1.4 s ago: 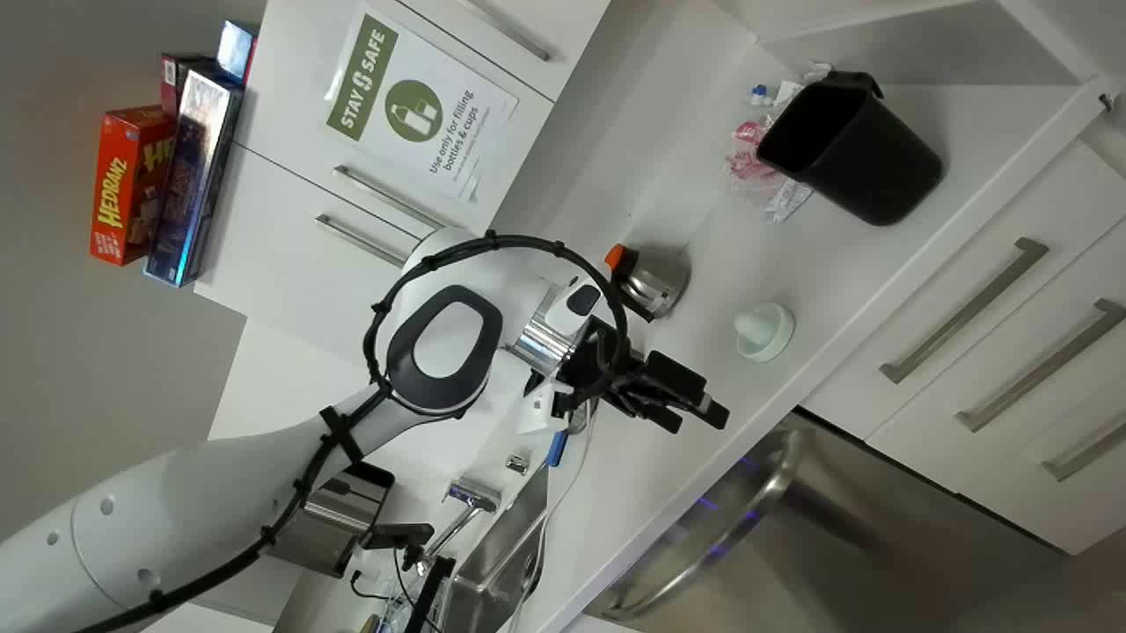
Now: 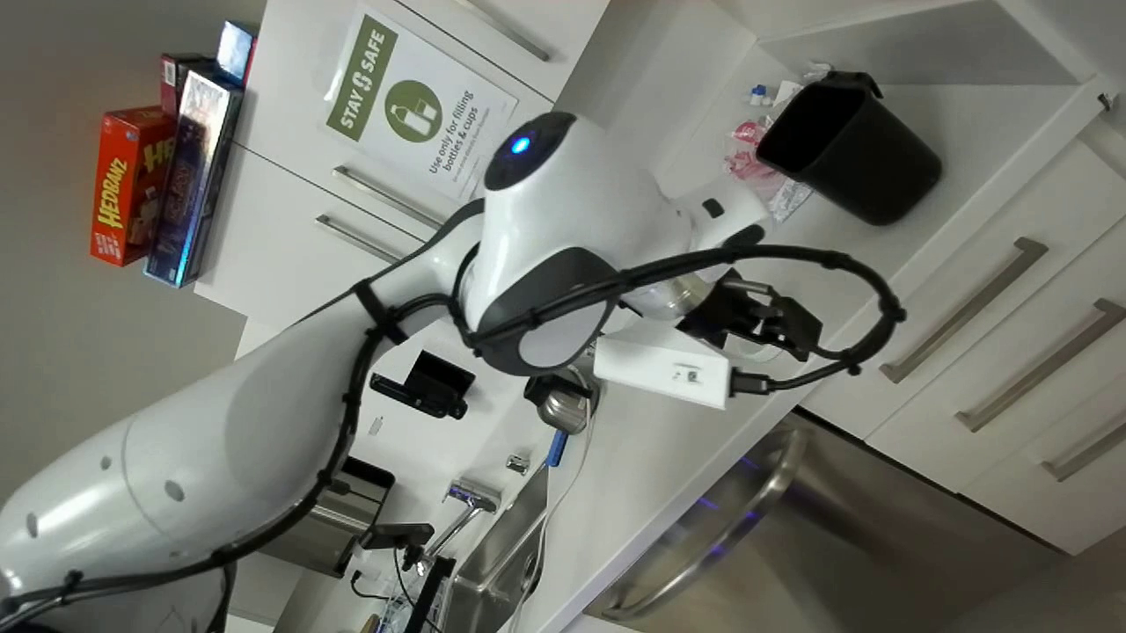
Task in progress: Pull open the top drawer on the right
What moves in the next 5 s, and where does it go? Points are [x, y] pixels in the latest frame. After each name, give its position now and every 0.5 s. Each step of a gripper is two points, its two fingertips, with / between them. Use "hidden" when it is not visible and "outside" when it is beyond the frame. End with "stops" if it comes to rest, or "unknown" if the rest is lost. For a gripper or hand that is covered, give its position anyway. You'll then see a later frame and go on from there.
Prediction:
white drawer with metal handle: [962, 295] [962, 295] [962, 295] [962, 295] [962, 295] [962, 295] [962, 295] [962, 295] [962, 295] [967, 299] [992, 319]
black two-finger gripper: [841, 355]/[802, 355] [892, 323]/[852, 324] [900, 315]/[859, 312] [928, 339]/[891, 336] [952, 358]/[923, 356] [970, 359]/[940, 351] [976, 339]/[949, 322] [973, 327]/[953, 313] [968, 318]/[957, 307] [979, 321]/[969, 311] [1012, 376]/[1002, 365]

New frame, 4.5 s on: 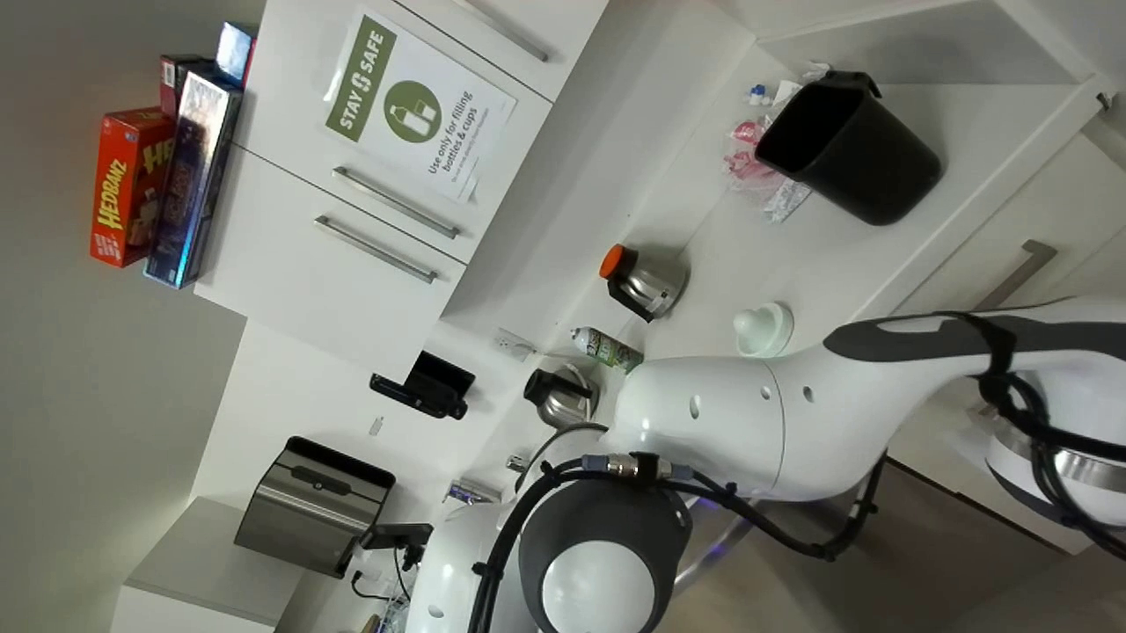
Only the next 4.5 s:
white drawer with metal handle: [968, 299] [994, 320] [1013, 347] [1024, 366] [1029, 375] stops
black two-finger gripper: [980, 322]/[969, 311] [1015, 379]/[1004, 369] [1049, 428]/[1038, 417] [1094, 462]/[1084, 452] outside outside outside outside outside [850, 445]/[809, 434]

